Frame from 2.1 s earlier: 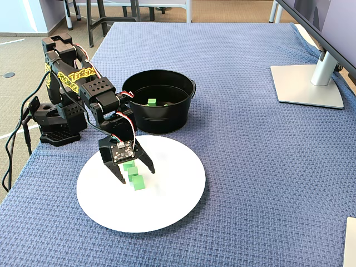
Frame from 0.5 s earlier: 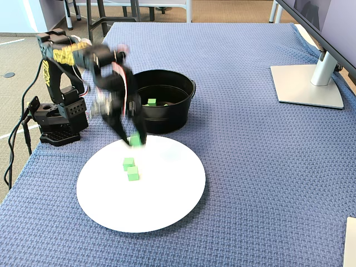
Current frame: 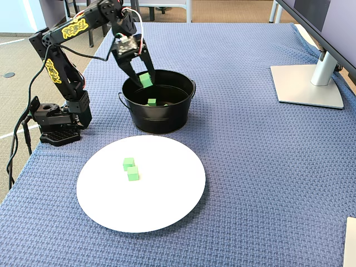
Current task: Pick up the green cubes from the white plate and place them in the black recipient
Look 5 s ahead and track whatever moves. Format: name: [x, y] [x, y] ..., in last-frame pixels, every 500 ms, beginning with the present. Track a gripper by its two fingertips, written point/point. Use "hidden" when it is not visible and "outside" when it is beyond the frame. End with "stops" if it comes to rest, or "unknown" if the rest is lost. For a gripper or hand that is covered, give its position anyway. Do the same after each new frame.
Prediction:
green cube: [133, 174] [133, 174] [133, 174] [133, 174] [133, 174] [132, 173] [129, 173] [126, 172] [137, 118] [147, 90] hidden
gripper: [144, 87]/[146, 86] [145, 90]/[170, 80] [142, 130]/[173, 122] [125, 169]/[157, 164] [122, 178]/[153, 173] [122, 184]/[150, 180] [124, 181]/[148, 177] [124, 180]/[127, 180] [132, 129]/[135, 128] [149, 87]/[150, 86] [145, 90]/[170, 80]

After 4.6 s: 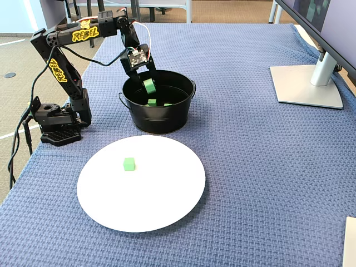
green cube: [128, 164] [128, 164] [128, 164] [128, 164] [128, 164] [129, 164] [130, 153] hidden hidden hidden hidden
gripper: [148, 90]/[150, 89] [146, 89]/[172, 79] [134, 118]/[164, 108] [121, 158]/[149, 153] [122, 168]/[149, 163] [124, 172]/[146, 168] [124, 170]/[126, 170] [139, 118]/[141, 117] [156, 86]/[158, 86] [155, 87]/[178, 77] [139, 76]/[162, 60]

